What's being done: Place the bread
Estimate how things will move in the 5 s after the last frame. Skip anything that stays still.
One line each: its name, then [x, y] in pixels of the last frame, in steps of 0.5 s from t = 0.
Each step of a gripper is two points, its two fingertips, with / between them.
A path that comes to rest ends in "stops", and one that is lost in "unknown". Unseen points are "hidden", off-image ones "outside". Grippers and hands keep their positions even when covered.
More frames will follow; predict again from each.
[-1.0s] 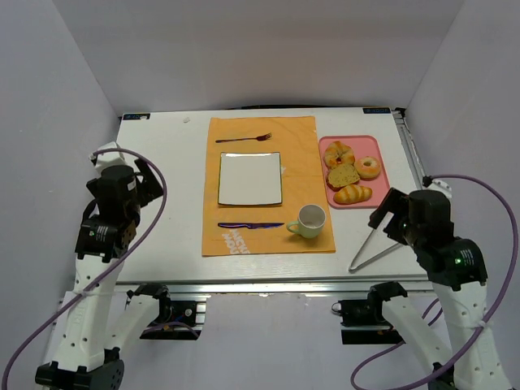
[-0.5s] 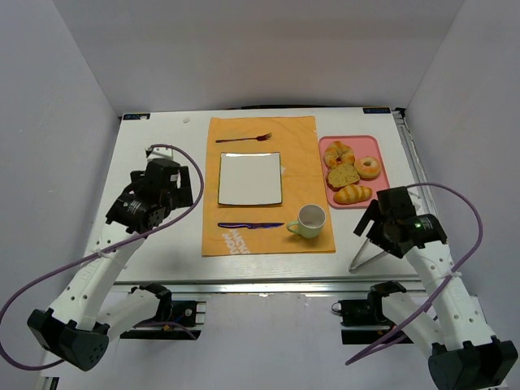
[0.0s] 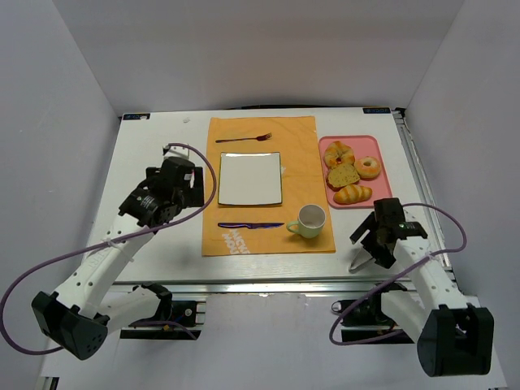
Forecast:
metal tongs: [379, 246] [378, 239] [376, 211] [373, 184] [377, 170] [379, 170] [373, 175] [356, 154] [284, 170] [259, 179] [268, 174]
bagel: [367, 167] [367, 167] [367, 167] [367, 167] [367, 167] [367, 167] [367, 166] [344, 138] [262, 162] [240, 178] [243, 180]
robot's left gripper: [165, 194]/[195, 194] [166, 194]/[196, 195] [166, 192]/[196, 193] [171, 185]/[201, 187] [172, 184]/[202, 186] [173, 184]/[203, 186] [172, 184]/[202, 187] [171, 184]/[200, 186] [164, 182]/[194, 182] [161, 184]/[192, 183] [159, 184]/[191, 182]
robot's right gripper: [356, 243]/[377, 260] [362, 241]/[380, 257] [381, 218]/[389, 226] [368, 185]/[378, 193] [374, 170]/[384, 181] [374, 172]/[381, 184] [373, 180]/[375, 182] [380, 156]/[383, 160] [275, 177]/[279, 178] [259, 187]/[264, 188] [259, 181]/[272, 184]

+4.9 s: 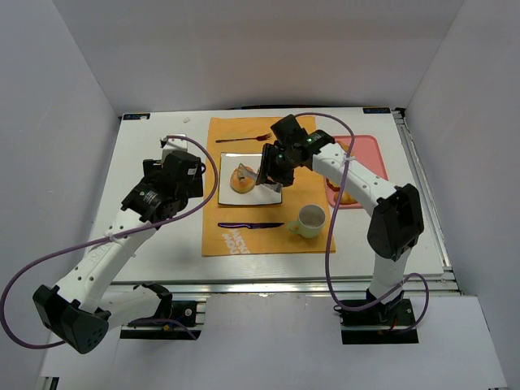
metal tongs: [260, 179] [311, 164] [364, 199] [360, 199] [360, 200] [354, 160] [292, 173] [282, 181] [292, 167] [373, 208] [386, 242]
long striped bread roll: [353, 194] [353, 194] [353, 194] [353, 194] [358, 193] [349, 139] [277, 164] [265, 182] stops
robot's right gripper: [258, 183]/[271, 186] [327, 158]/[339, 167] [359, 200]/[368, 212] [356, 194]/[363, 206] [355, 202]/[356, 204] [353, 165]/[355, 168] [287, 177]/[289, 179] [279, 186]/[285, 188] [283, 174]/[295, 178] [396, 201]/[407, 212] [377, 237]/[390, 251]

